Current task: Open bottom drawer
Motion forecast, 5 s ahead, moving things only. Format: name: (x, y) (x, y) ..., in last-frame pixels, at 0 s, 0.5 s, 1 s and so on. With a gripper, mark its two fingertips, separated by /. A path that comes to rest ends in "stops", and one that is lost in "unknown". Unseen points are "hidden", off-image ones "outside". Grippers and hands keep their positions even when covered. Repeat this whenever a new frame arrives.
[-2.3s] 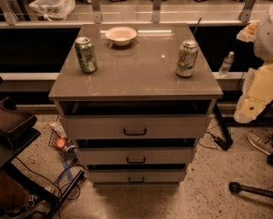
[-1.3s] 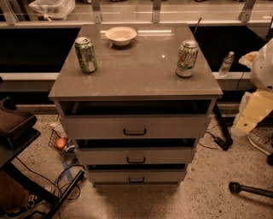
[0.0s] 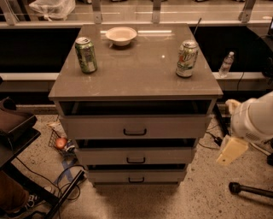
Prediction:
robot gripper with yellow fingers: (219, 163)/(227, 103) (212, 172)/(222, 116) (205, 182)/(217, 129) (198, 190)/(212, 140) (192, 196)/(207, 150) (187, 202)/(201, 159) (182, 206)/(196, 165) (179, 208)/(192, 169) (172, 213)/(185, 175) (163, 217)/(176, 180) (158, 214)/(169, 178)

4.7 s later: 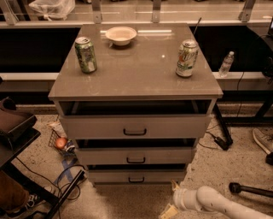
gray drawer with black handle: (136, 174) (136, 174) (136, 174) (136, 174) (136, 174) (136, 174) (136, 174) (136, 176) (135, 179) (135, 181) (136, 182)
robot gripper with yellow fingers: (160, 217)/(172, 181) (157, 212)/(168, 176) (154, 200)/(163, 166) (153, 200)/(162, 165) (148, 199)/(156, 165) (147, 196)/(154, 166) (146, 192)/(152, 167) (148, 185)/(151, 171) (149, 185)/(150, 177) (149, 188)/(150, 180) (150, 191)/(150, 184)

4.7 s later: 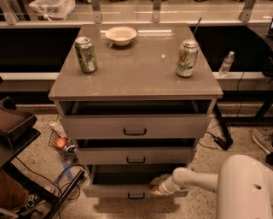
gray drawer with black handle: (136, 182) (136, 182) (136, 182) (136, 182) (136, 182) (136, 182) (136, 182) (136, 185) (136, 189) (136, 194) (136, 194)
robot gripper with yellow fingers: (150, 191)/(150, 184) (150, 191)/(150, 184) (150, 191)/(150, 184) (148, 198)/(151, 178) (148, 203)/(154, 174) (150, 208)/(156, 174) (152, 211)/(158, 181) (153, 209)/(161, 186) (156, 210)/(160, 195) (158, 215)/(160, 203) (158, 215)/(160, 204)

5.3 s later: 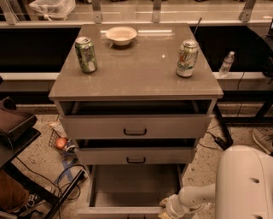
robot gripper with yellow fingers: (159, 216)/(160, 204) (160, 217)/(163, 200) (161, 217)/(166, 197) (161, 217)/(168, 191) (160, 217)/(170, 185) (155, 212)/(161, 191) (151, 204)/(152, 197) (146, 204)/(147, 198) (147, 202)/(147, 197) (148, 200)/(148, 195) (150, 193)/(150, 189)

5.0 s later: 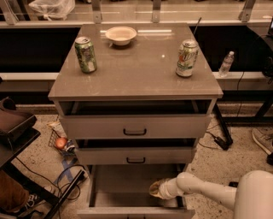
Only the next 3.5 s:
robot gripper with yellow fingers: (150, 193)/(150, 189) (149, 194)/(149, 190) (149, 198)/(150, 194) (158, 204)/(158, 200) (163, 212)/(163, 207) stops

